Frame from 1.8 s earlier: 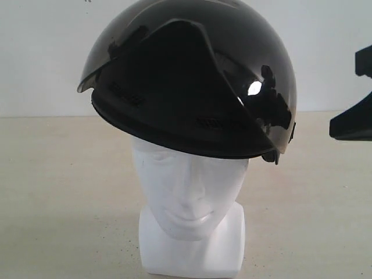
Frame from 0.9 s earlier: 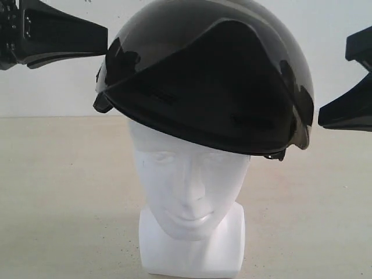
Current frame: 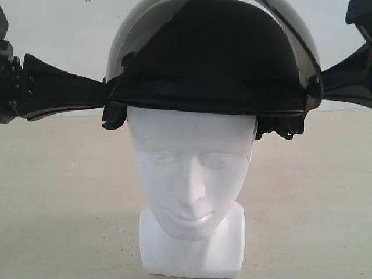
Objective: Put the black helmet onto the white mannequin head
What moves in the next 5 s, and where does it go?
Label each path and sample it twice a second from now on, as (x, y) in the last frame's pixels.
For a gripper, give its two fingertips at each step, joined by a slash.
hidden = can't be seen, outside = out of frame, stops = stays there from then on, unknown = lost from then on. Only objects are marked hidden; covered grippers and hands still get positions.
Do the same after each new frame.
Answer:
black helmet with tinted visor: (213, 56) (179, 59) (179, 59) (179, 59) (179, 59) (179, 59) (179, 59) (179, 59) (175, 60) stops
left gripper: (105, 94)/(104, 97) (107, 145)/(106, 146) stops
right gripper: (314, 85)/(316, 89) (285, 94)/(288, 99) (298, 70)/(301, 75) (309, 46)/(312, 51) (306, 29)/(309, 34) (295, 17)/(298, 22) (285, 5)/(286, 9) (271, 18)/(274, 23) (267, 31)/(269, 36) (270, 44)/(273, 49) (287, 60)/(290, 65)

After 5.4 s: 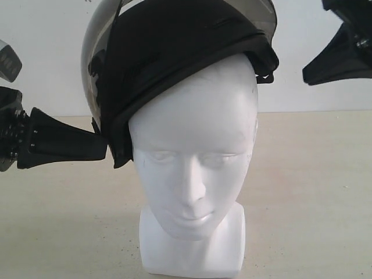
left gripper: (106, 148)/(105, 149) (106, 148)/(105, 149) (106, 148)/(105, 149) (106, 148)/(105, 149) (105, 146)/(104, 147) (104, 144)/(103, 144) (102, 139)/(101, 140) (98, 131)/(97, 132) (94, 122)/(93, 123) (84, 142)/(82, 142) (40, 128)/(40, 130)
right gripper: (303, 74)/(306, 78) (279, 10)/(281, 14) (251, 20)/(253, 24) (246, 20)/(249, 24) (256, 24)/(258, 29) (265, 28)/(267, 33) (271, 36)/(274, 41) (270, 53)/(273, 58) (272, 63)/(276, 68) (282, 65)/(286, 70) (291, 65)/(295, 69)

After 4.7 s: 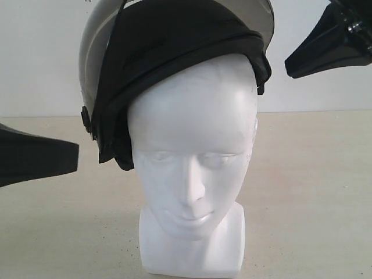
left gripper: (78, 157)/(77, 158) (15, 108)/(16, 111) (63, 72)/(63, 76) (98, 62)/(98, 65) (114, 59)/(114, 63) (109, 42)/(109, 46) (103, 24)/(103, 29) (105, 13)/(105, 17) (117, 10)/(117, 15) (125, 4)/(125, 8) (130, 0)/(130, 3)
right gripper: (286, 67)/(290, 71) (295, 64)/(299, 68) outside (300, 10)/(302, 14) (256, 21)/(258, 25) (256, 16)/(258, 21) (256, 12)/(258, 16) (256, 12)/(258, 16) (256, 12)/(258, 16) (257, 10)/(258, 14) (258, 3)/(260, 6)

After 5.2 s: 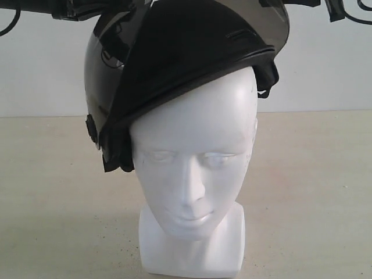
black helmet with tinted visor: (180, 66) (189, 73) (194, 81) (197, 87) (197, 91) (196, 92) (196, 92) (196, 94) (189, 96) (186, 97) (184, 97)
left gripper: (133, 0)/(133, 2) (160, 0)/(158, 2) (187, 0)/(186, 0) (202, 0)/(200, 0) (204, 0)/(202, 2) (205, 1)/(203, 5) (206, 2)/(204, 7) (206, 3)/(204, 7) (205, 2)/(204, 7) (183, 4)/(181, 8) (151, 3)/(150, 8)
right gripper: (259, 0)/(260, 2) (261, 0)/(263, 0) (264, 0)/(266, 3) (264, 0)/(266, 4) outside outside (250, 10)/(253, 16) (251, 17)/(255, 23) (258, 34)/(262, 40) outside outside

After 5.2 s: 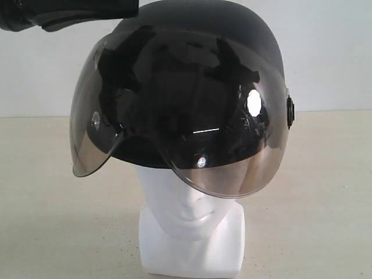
black helmet with tinted visor: (184, 98) (184, 98) (188, 102) (189, 107) (187, 114) (188, 119) (188, 118) (188, 119) (187, 121) stops
left gripper: (138, 3)/(137, 8) (144, 10)/(142, 16) (144, 24)/(142, 30) (142, 44)/(141, 48) (152, 63)/(150, 68) (155, 96)/(152, 100) (151, 149)/(149, 149) (126, 138)/(124, 139) (86, 84)/(86, 88) (74, 57)/(74, 61) (85, 68)/(84, 71)
right gripper: outside (196, 2)/(199, 8) (201, 26)/(204, 32) (205, 42)/(208, 48) (202, 76)/(206, 84) (205, 101)/(210, 107) (208, 109)/(212, 114) (238, 107)/(243, 112) (289, 101)/(293, 105) (315, 127)/(319, 131) (301, 117)/(304, 121)

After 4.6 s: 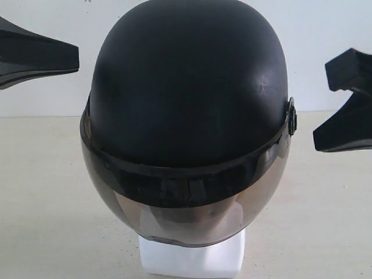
left gripper: (78, 58)/(78, 61) (87, 73)/(86, 76) (98, 91)/(96, 93) (93, 91)/(92, 94) (71, 97)/(70, 100) (60, 141)/(59, 142) (66, 182)/(67, 181) (58, 183)/(59, 181) outside outside outside
right gripper: (314, 139)/(318, 143) (299, 116)/(302, 120) (292, 112)/(295, 116) (299, 110)/(302, 114) (344, 115)/(346, 117) outside outside outside outside outside outside

